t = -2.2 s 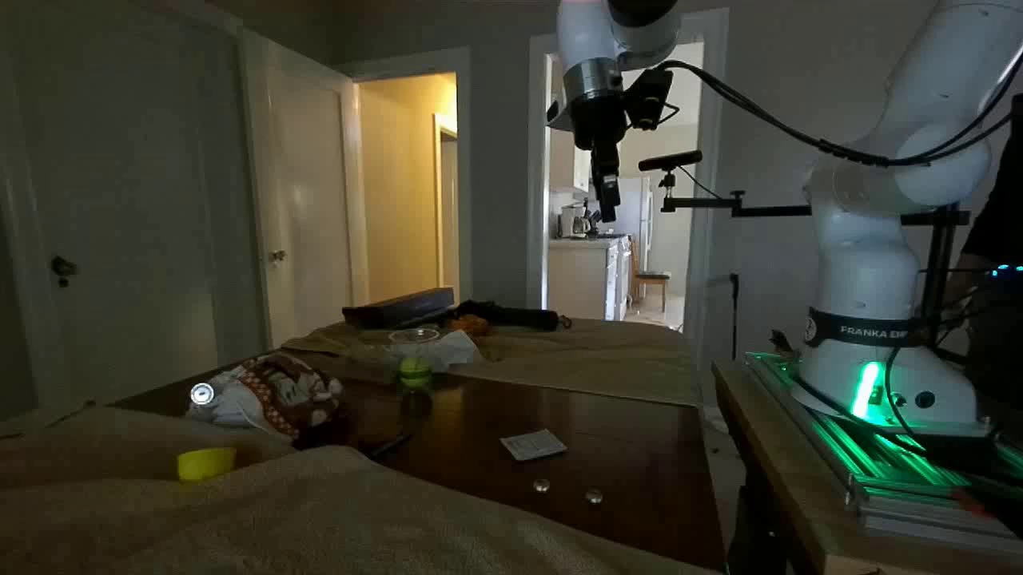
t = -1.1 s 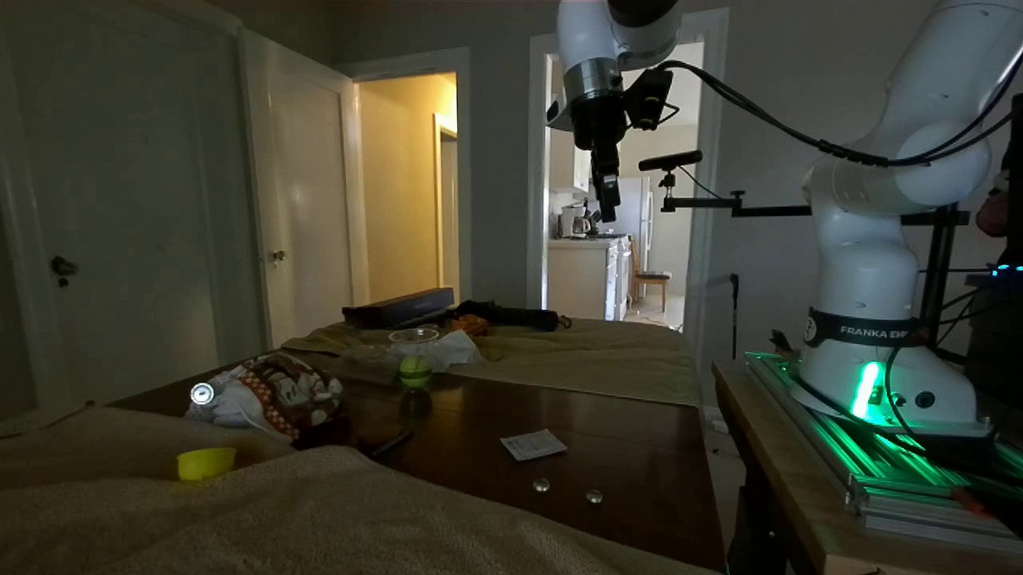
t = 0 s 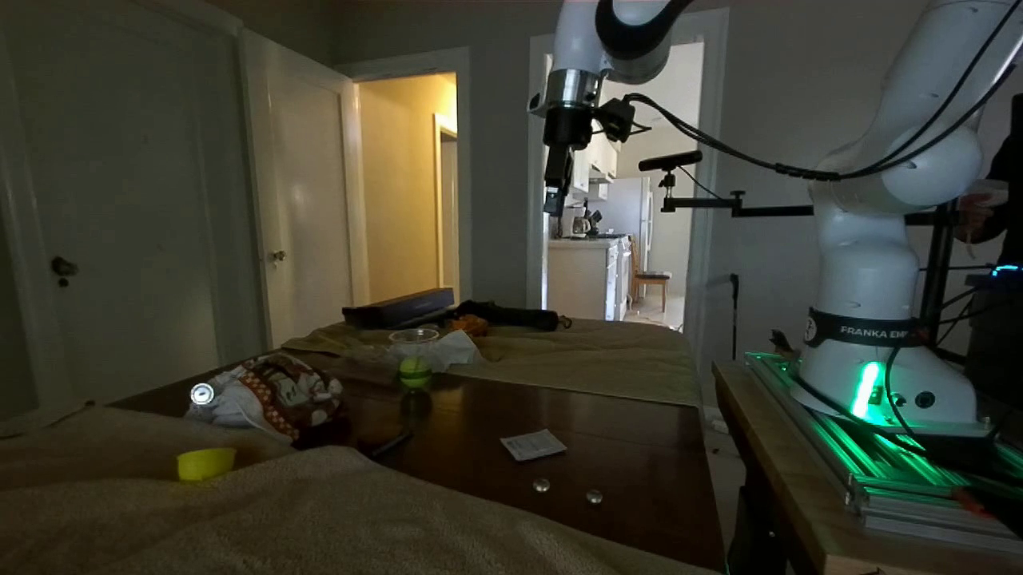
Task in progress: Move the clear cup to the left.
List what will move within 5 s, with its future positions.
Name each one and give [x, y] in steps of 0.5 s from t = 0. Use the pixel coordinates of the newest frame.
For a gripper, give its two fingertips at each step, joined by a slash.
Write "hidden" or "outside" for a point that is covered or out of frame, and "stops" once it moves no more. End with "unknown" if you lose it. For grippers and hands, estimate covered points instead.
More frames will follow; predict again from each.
gripper: [554, 217]/[548, 214] [553, 222]/[547, 220] [553, 222]/[547, 220] [554, 222]/[547, 220] [574, 221]/[579, 220] [532, 207]/[548, 209] [453, 219]/[469, 222] [415, 251]/[417, 250] [405, 288]/[400, 286] [415, 325]/[407, 320] [423, 348]/[415, 344]

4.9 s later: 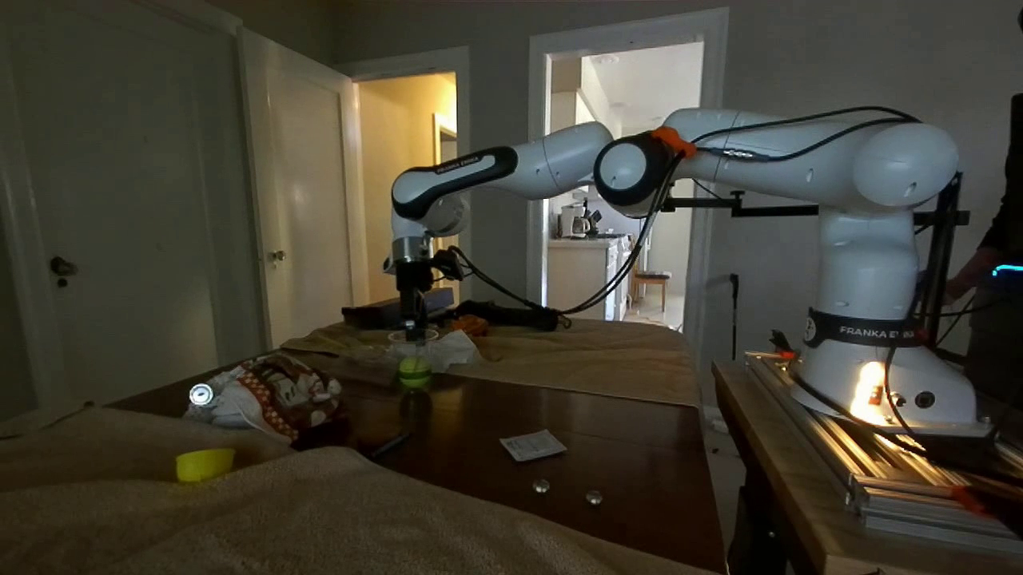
clear plastic cup: [414, 358] [414, 358] [414, 358] [414, 358] [414, 358] [414, 358] [415, 357] [415, 356] [415, 353] [406, 341] [380, 301]
green tennis ball: [414, 371] [414, 371] [414, 371] [414, 371] [414, 371] [414, 370] [414, 369] [414, 368] [413, 366] [404, 352] [375, 314]
gripper: [423, 346]/[414, 342] [408, 334]/[405, 331] [386, 299]/[386, 299] [392, 299]/[389, 295] [416, 312]/[409, 301] [428, 323]/[419, 310] [433, 340]/[424, 329] [433, 350]/[428, 343] [426, 342]/[426, 341] [418, 329]/[417, 328] [391, 287]/[390, 287]

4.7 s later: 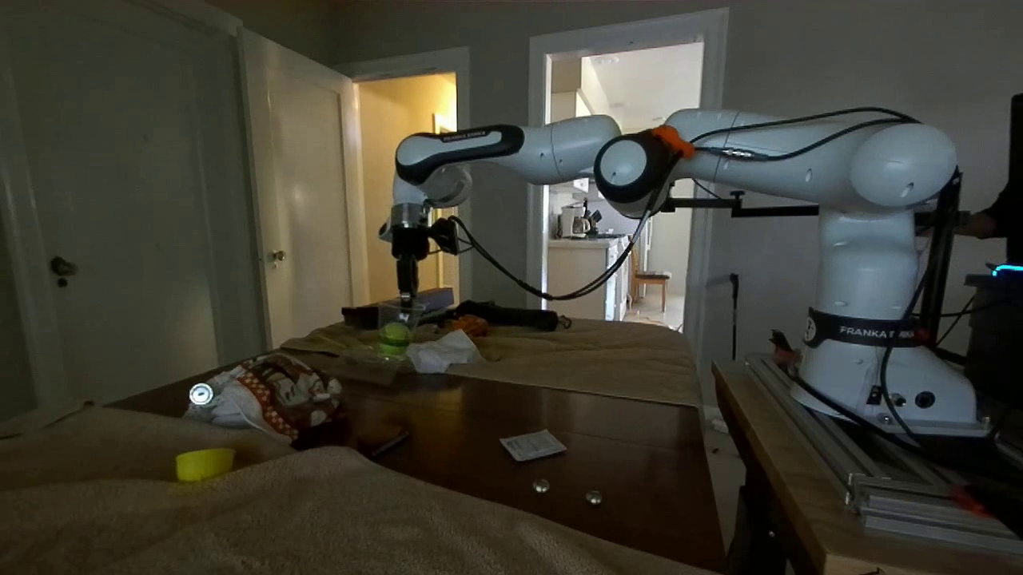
clear plastic cup: [398, 327] [372, 290] [368, 284] [351, 282] [335, 280] [320, 278] [318, 286] [323, 305] [354, 325] [349, 332] [344, 335]
green tennis ball: [395, 339] [367, 303] [361, 295] [344, 294] [327, 293] [312, 293] [312, 300] [316, 320] [350, 338] [346, 346] [340, 349]
gripper: [409, 316]/[408, 315] [385, 278]/[384, 277] [375, 269]/[376, 268] [375, 273]/[377, 272] [344, 269]/[345, 269] [329, 264]/[330, 263] [330, 271]/[331, 271] [329, 286]/[330, 285] [351, 301]/[353, 300] [339, 307]/[342, 306] [338, 308]/[341, 307]

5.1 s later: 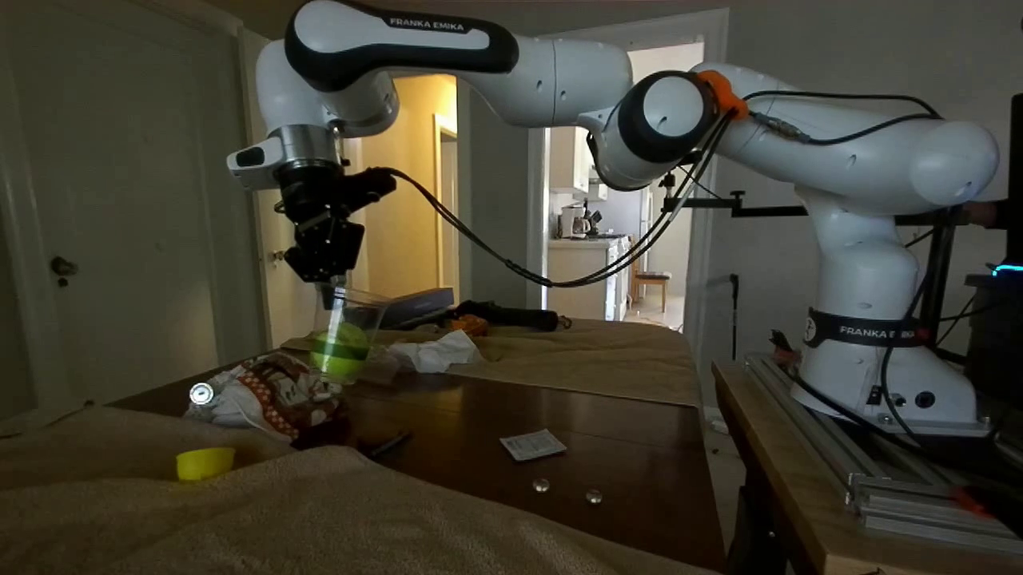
clear plastic cup: [344, 335] [337, 371] [406, 372] [433, 367] [357, 380] [345, 383] [327, 376] [272, 386] [206, 407] [141, 446] [121, 459]
green tennis ball: [339, 350] [334, 385] [406, 388] [436, 384] [354, 398] [341, 399] [322, 391] [266, 401] [198, 423] [126, 464] [102, 480]
gripper: [336, 310]/[339, 309] [330, 342]/[332, 342] [388, 347]/[391, 346] [412, 343]/[415, 342] [338, 351]/[341, 350] [325, 351]/[328, 351] [320, 343]/[323, 344] [282, 347]/[284, 348] [216, 367]/[218, 368] [148, 392]/[151, 393] [139, 403]/[144, 404]

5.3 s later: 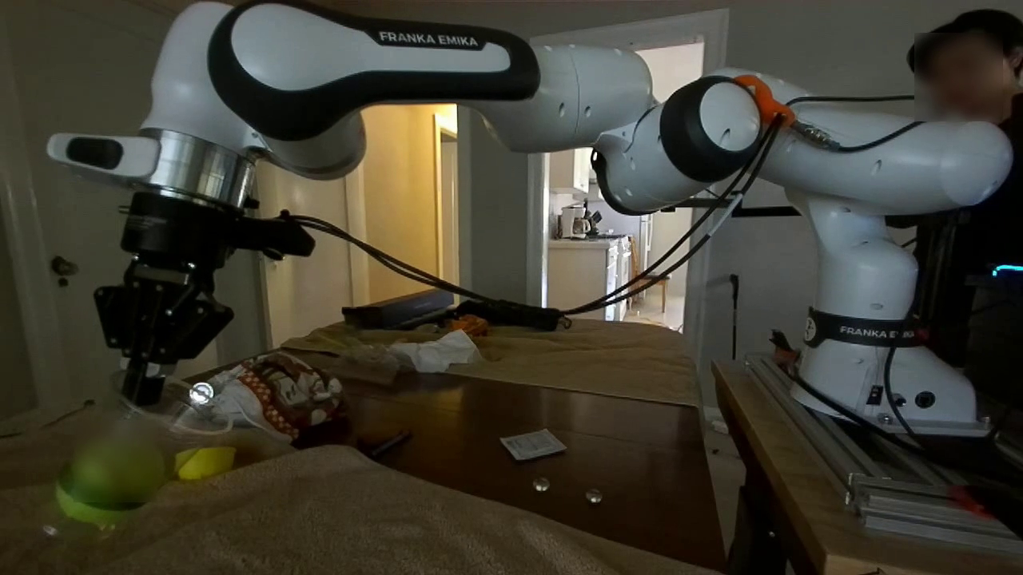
clear plastic cup: [128, 458] [73, 514] [47, 511] [73, 414] [137, 390] [207, 417] [234, 455] [217, 498] [225, 512] [235, 516] [236, 533]
green tennis ball: [110, 479] [66, 514] hidden [50, 437] [121, 409] [198, 437] [228, 479] [211, 525] [222, 540] [231, 545] [234, 564]
gripper: [141, 402]/[145, 404] [100, 453]/[102, 455] [78, 494]/[77, 496] [110, 340]/[109, 339] [182, 351]/[182, 349] [248, 379]/[248, 378] [263, 402]/[263, 402] [232, 457]/[232, 458] [250, 462]/[250, 463] [256, 464]/[255, 465] [261, 492]/[261, 493]

